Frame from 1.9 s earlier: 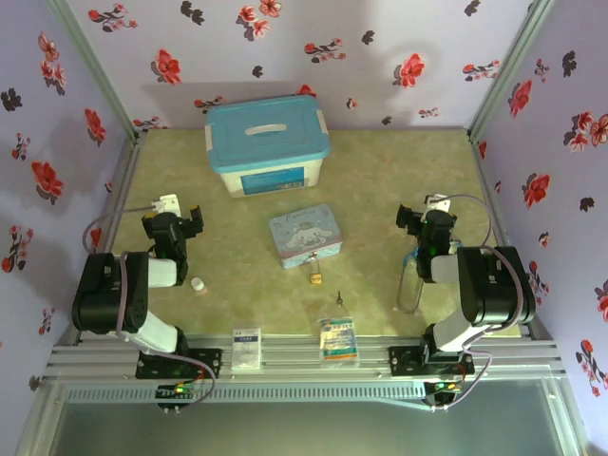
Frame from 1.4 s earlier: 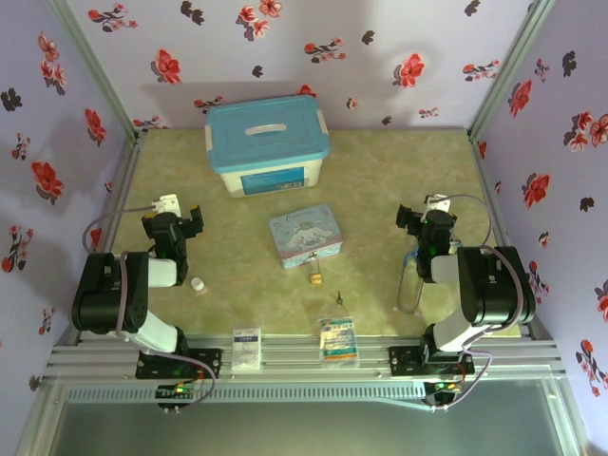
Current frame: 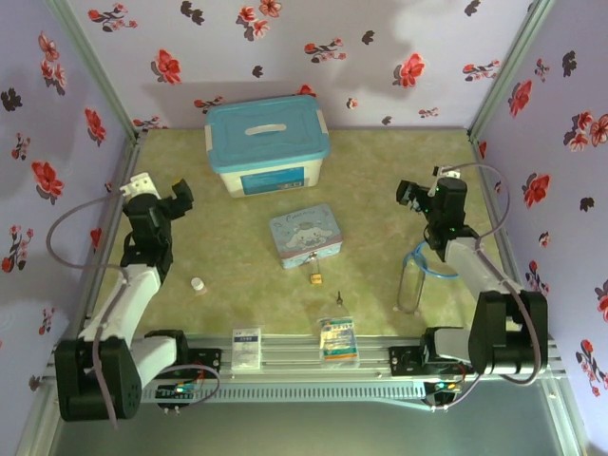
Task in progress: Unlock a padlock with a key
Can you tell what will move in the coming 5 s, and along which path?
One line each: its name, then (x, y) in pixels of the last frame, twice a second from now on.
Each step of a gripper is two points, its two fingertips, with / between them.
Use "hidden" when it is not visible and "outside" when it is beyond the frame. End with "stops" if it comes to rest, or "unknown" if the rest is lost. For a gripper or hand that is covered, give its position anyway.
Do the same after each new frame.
robot's left gripper: (139, 194)/(173, 179) (215, 223)/(245, 216) (279, 252)/(308, 252) (285, 263)/(311, 259) (283, 266)/(307, 260) (284, 265)/(307, 260) (285, 264)/(307, 258) (294, 261)/(311, 255) (295, 256)/(302, 236) (306, 259)/(307, 233) (311, 251)/(306, 229)
robot's right gripper: (407, 182)/(439, 190) (354, 237)/(384, 237) (342, 287)/(363, 284) (334, 294)/(349, 292) (336, 297)/(347, 295) (340, 297)/(346, 296) (336, 298)/(336, 298) (342, 286)/(342, 286) (336, 261)/(336, 261) (316, 242)/(316, 242) (304, 241)/(304, 241)

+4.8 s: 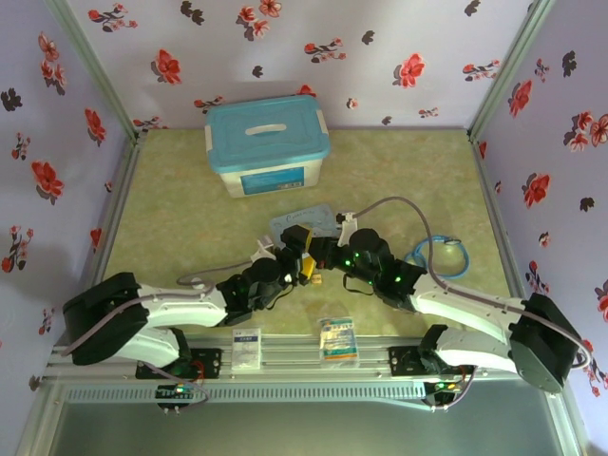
small metal key: hidden hidden hidden (306, 251) (300, 226) (313, 220) (312, 218) (311, 220) (310, 224) (329, 239) hidden
robot's left gripper: (311, 253)/(308, 227) (307, 250)/(304, 235) (303, 247)/(302, 241) (301, 245)/(301, 245) (293, 213)/(293, 213) (310, 209)/(310, 209) (308, 206)/(308, 206) (307, 207)/(307, 207) (294, 211)/(307, 209) (293, 250)/(310, 241) (300, 266)/(315, 253)
robot's right gripper: (307, 238)/(307, 238) (306, 247)/(306, 247) (307, 248)/(307, 248) (309, 249)/(309, 249) (311, 240)/(327, 239) (312, 233)/(314, 229) (311, 228)/(311, 226) (309, 225)/(309, 225) (313, 228)/(313, 228) (337, 247)/(337, 247) (346, 252)/(346, 252)

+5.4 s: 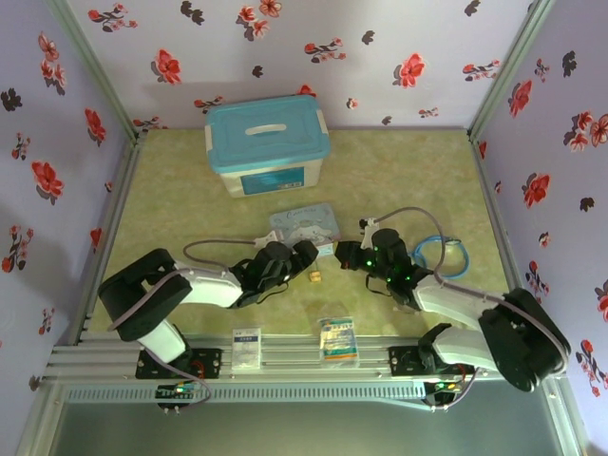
small metal key: (333, 244) (325, 235) (325, 231) (334, 237) (342, 243) (340, 251) (335, 258) (329, 264) (320, 266) (315, 268) (315, 269)
brass padlock: (314, 271) (312, 264) (311, 260) hidden hidden hidden hidden hidden hidden (306, 253) (306, 253)
light blue cartoon tin box: (305, 234) (301, 228) (299, 224) stops
robot's left gripper: (299, 257)/(314, 245) (299, 252)/(312, 239) (296, 244)/(310, 235) (299, 259)/(313, 251) (304, 254)/(319, 249) (307, 253)/(314, 251) (311, 252)/(314, 251) (312, 251)/(314, 250) (308, 249)/(310, 247) stops
robot's right gripper: (335, 243)/(335, 243) (329, 237)/(329, 237) (323, 227)/(323, 227) (329, 236)/(329, 236) (345, 245)/(345, 245) (345, 254)/(345, 254) (337, 264)/(337, 264) (330, 267)/(330, 267) (323, 267)/(323, 267) (314, 273)/(314, 273) (317, 273)/(317, 273)

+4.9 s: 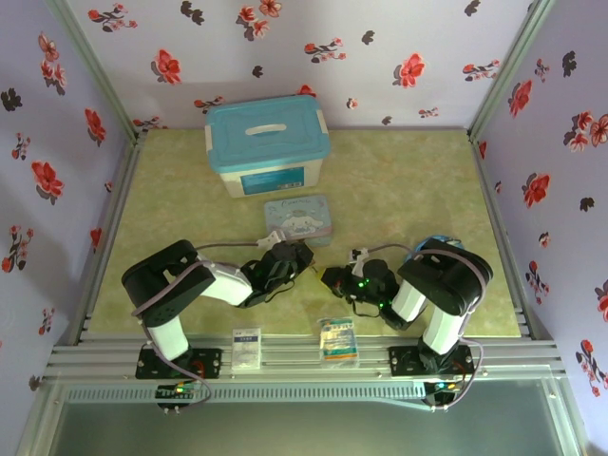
small metal key: (314, 270) (315, 267) (314, 266) (315, 267) (312, 264) (311, 263) (312, 261) (314, 259) (316, 257) stops
robot's right gripper: (317, 274)/(317, 274) (317, 271)/(317, 271) (316, 270)/(316, 270) (318, 272)/(318, 272) (314, 268)/(314, 268) (315, 267)/(315, 267) (314, 263)/(314, 263) (316, 259)/(316, 259) (318, 256)/(318, 256) (320, 259)/(320, 259) (318, 261)/(318, 261)

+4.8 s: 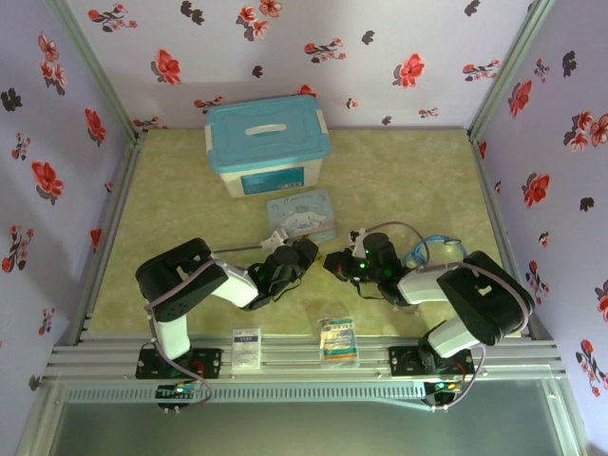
brass padlock: (312, 249) (310, 250) (311, 251) (313, 253) (313, 255) (313, 256) hidden hidden hidden (309, 260) (307, 260)
robot's left gripper: (314, 244)/(316, 242) (311, 244)/(313, 242) (314, 246)/(315, 244) (315, 249)/(317, 248) (315, 250)/(317, 248) (316, 251)/(318, 249) (316, 251)/(318, 249) (316, 250)/(317, 248) (314, 256)/(316, 254) stops
robot's right gripper: (320, 260)/(320, 260) (316, 261)/(316, 261) (319, 260)/(322, 264) (326, 258)/(334, 259) (321, 274)/(329, 272) (318, 270)/(324, 266) (319, 273)/(324, 269) (317, 268)/(318, 267) (313, 275)/(314, 274) (310, 278)/(311, 278) (310, 278)/(321, 274)

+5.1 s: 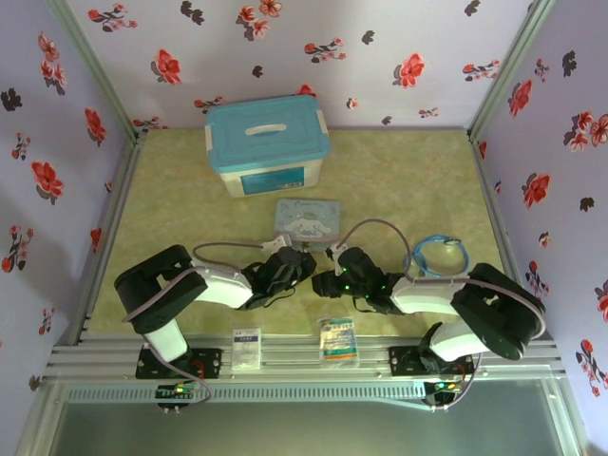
small metal key: hidden (305, 279) (300, 280) hidden hidden hidden hidden (288, 282) (287, 282) (286, 281) hidden
brass padlock: (307, 260) (302, 262) hidden hidden hidden hidden hidden (293, 272) (292, 271) (292, 270) hidden
robot's left gripper: (311, 258)/(313, 256) (302, 259)/(304, 258) (298, 261)/(302, 260) (290, 266)/(297, 266) (288, 268)/(295, 269) (286, 271)/(295, 274) (291, 272)/(300, 275) (283, 248)/(309, 253) (255, 214)/(285, 214) (267, 218)/(288, 219) (275, 228)/(294, 227)
robot's right gripper: (313, 277)/(324, 273) (328, 259)/(344, 257) (330, 249)/(345, 247) (332, 250)/(346, 249) (334, 254)/(347, 253) (335, 256)/(348, 255) (336, 257)/(349, 256) (337, 258)/(353, 257) (300, 274)/(318, 272) (310, 255)/(327, 255) (294, 271)/(312, 270)

